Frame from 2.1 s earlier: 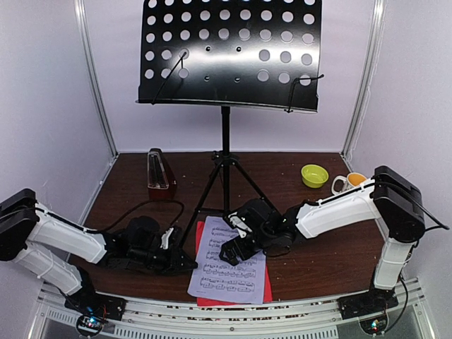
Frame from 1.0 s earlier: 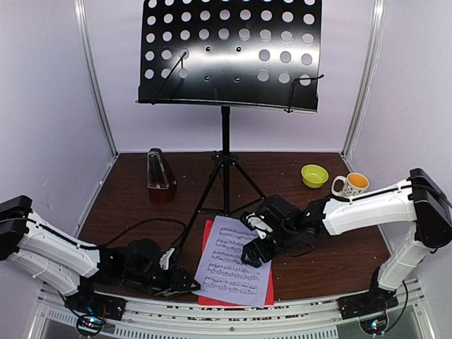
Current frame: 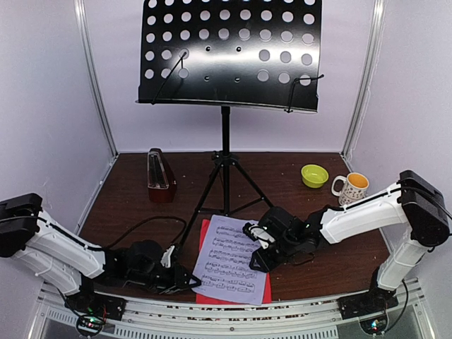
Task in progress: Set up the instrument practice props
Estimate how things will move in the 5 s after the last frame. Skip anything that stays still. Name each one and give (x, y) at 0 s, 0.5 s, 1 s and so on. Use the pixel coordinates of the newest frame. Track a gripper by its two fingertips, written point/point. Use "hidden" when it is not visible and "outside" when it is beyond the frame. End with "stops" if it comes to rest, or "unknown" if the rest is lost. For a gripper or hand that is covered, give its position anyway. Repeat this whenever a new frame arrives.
lavender music sheet: (230, 261) (230, 248) (225, 260) (213, 258) (201, 257) (194, 253) (196, 246) (198, 239) (203, 239) (220, 245) (227, 245)
robot's left gripper: (196, 284)/(200, 282) (206, 261)/(206, 261) (205, 260)/(206, 260) (197, 262)/(197, 263) (179, 257)/(179, 257) (168, 267)/(167, 268) (162, 273)/(162, 274) (153, 266)/(153, 266) (150, 230)/(154, 260) (185, 219)/(192, 250) (203, 215)/(205, 246)
robot's right gripper: (251, 267)/(257, 263) (248, 253)/(260, 246) (264, 248)/(280, 244) (265, 248)/(279, 243) (269, 239)/(278, 220) (252, 234)/(256, 211) (245, 227)/(245, 203) (238, 220)/(237, 214) (242, 217)/(242, 217) (251, 235)/(251, 235) (258, 243)/(258, 243)

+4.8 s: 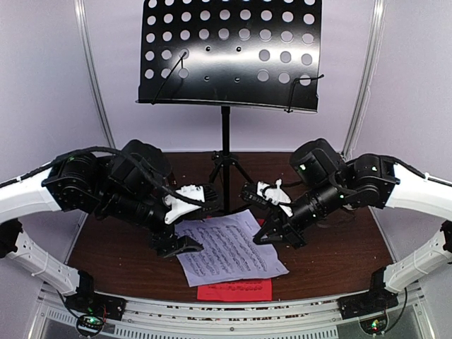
lavender music sheet: (228, 249) (225, 239) (224, 198) (207, 88) (215, 44) (233, 38) (236, 34) (241, 36) (247, 39) (253, 43) (262, 43)
robot's left gripper: (197, 218)/(201, 249) (218, 230)/(217, 246) (213, 218)/(213, 218) (182, 63)/(182, 63) outside (211, 10)/(212, 10) (212, 3)/(212, 3) (214, 4)/(215, 4) (224, 11)/(224, 11) (232, 17)/(233, 17) (237, 12)/(237, 12)
robot's right gripper: (255, 241)/(255, 241) (263, 231)/(263, 231) (270, 215)/(274, 195) (335, 66)/(346, 77) (334, 57)/(340, 84) (319, 61)/(322, 83) (312, 61)/(312, 79) (304, 64)/(304, 77) (304, 66)/(304, 67) (299, 63)/(299, 63) (298, 62)/(299, 62)

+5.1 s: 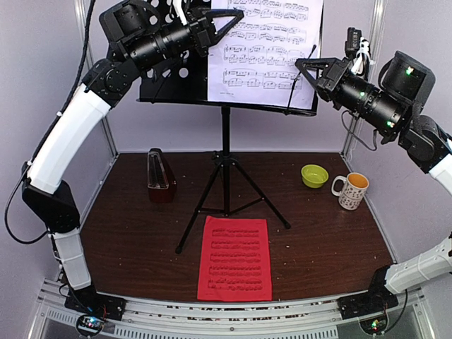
lavender music sheet: (264, 42) (270, 45) stops
robot's left gripper: (241, 14)/(241, 14) (246, 18)/(247, 18) (247, 19)/(249, 21) (246, 25)/(250, 28) (230, 14)/(245, 24) (197, 3)/(219, 15) (145, 74)/(163, 83) (156, 201)/(166, 211) (177, 263)/(185, 276) (193, 275)/(199, 284) (215, 278)/(221, 285)
robot's right gripper: (298, 62)/(298, 62) (297, 62)/(297, 62) (298, 60)/(299, 61) (290, 52)/(296, 59) (296, 40)/(308, 55) (325, 30)/(337, 49) (342, 102)/(354, 114) (302, 215)/(320, 214) (287, 265)/(302, 262) (275, 274)/(289, 274) (259, 268)/(273, 270)

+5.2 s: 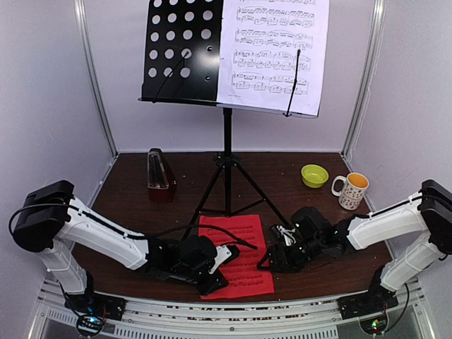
red music sheet: (234, 257) (234, 257) (234, 256) (233, 249) (228, 243) (228, 243) (238, 245) (254, 256) (255, 259) (241, 253) (238, 240)
robot's left gripper: (222, 277)/(227, 284) (217, 274)/(222, 282) (204, 280)/(208, 287) (218, 277)/(222, 284) (221, 277)/(225, 284) (222, 277)/(226, 284) (211, 267)/(218, 281) (194, 255)/(206, 273) (187, 242)/(202, 260) (185, 229)/(197, 250) (183, 227)/(187, 240)
robot's right gripper: (258, 267)/(271, 269) (263, 262)/(276, 265) (259, 263)/(272, 267) (255, 257)/(266, 264) (247, 237)/(253, 248) (250, 250)/(255, 253) (264, 255)/(264, 255) (286, 256)/(286, 256) (295, 281)/(295, 281) (287, 265)/(287, 265) (291, 259)/(291, 259)

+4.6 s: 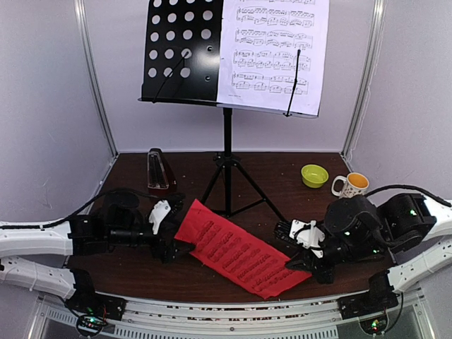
red music sheet: (239, 254) (238, 238) (233, 224) (229, 211) (235, 192) (241, 137) (248, 82) (253, 40) (254, 44) (252, 44) (247, 44)
robot's left gripper: (182, 225)/(194, 247) (185, 228)/(187, 238) (188, 218)/(188, 219) (187, 215)/(187, 215) (180, 187)/(181, 202) (134, 71)/(148, 83) (163, 59)/(182, 68) (166, 63)/(181, 70) (170, 67)/(179, 71) (176, 68)/(177, 68) (178, 66)/(179, 67)
robot's right gripper: (287, 265)/(287, 265) (291, 258)/(291, 258) (280, 251)/(292, 219) (255, 210)/(262, 193) (259, 172)/(259, 172) (292, 76)/(292, 76) (294, 10)/(294, 10) outside (303, 2)/(303, 2) (302, 3)/(302, 3) (287, 6)/(287, 6)

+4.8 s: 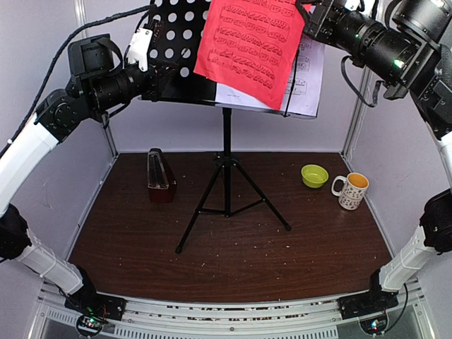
lavender music sheet: (271, 47) (274, 47) (277, 47) (278, 47) stops
red music sheet: (251, 44) (241, 46) (230, 47) (220, 39) (207, 36) (199, 44) (195, 48) (190, 47) (187, 48) (185, 52) (188, 52)
robot's left gripper: (177, 67)/(178, 67) (180, 65)/(181, 66) (185, 67)/(186, 67) (183, 67)/(184, 68) (184, 68)/(185, 68) (186, 68)/(187, 69) stops
robot's right gripper: (299, 2)/(299, 2) (267, 13)/(267, 13) (253, 15)/(253, 15) (253, 8)/(253, 8) outside (240, 8)/(240, 8) (227, 21)/(227, 21) (224, 13)/(224, 13) (217, 20)/(229, 16) (214, 24)/(243, 14) (229, 11)/(267, 6)

